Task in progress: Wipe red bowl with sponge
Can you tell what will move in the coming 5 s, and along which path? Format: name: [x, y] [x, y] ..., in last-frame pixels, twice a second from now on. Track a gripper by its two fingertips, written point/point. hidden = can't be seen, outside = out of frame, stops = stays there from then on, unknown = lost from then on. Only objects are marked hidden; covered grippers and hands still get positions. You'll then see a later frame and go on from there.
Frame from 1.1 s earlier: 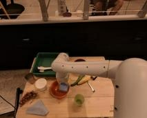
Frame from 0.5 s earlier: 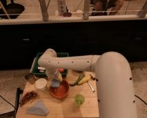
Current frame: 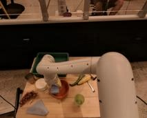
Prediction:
blue sponge: [54, 90] [61, 92] [60, 89] [59, 87] stops
robot's right gripper: [54, 88]/[53, 88] [60, 90]/[59, 90] [62, 86]/[61, 86] [58, 84]/[57, 84] stops

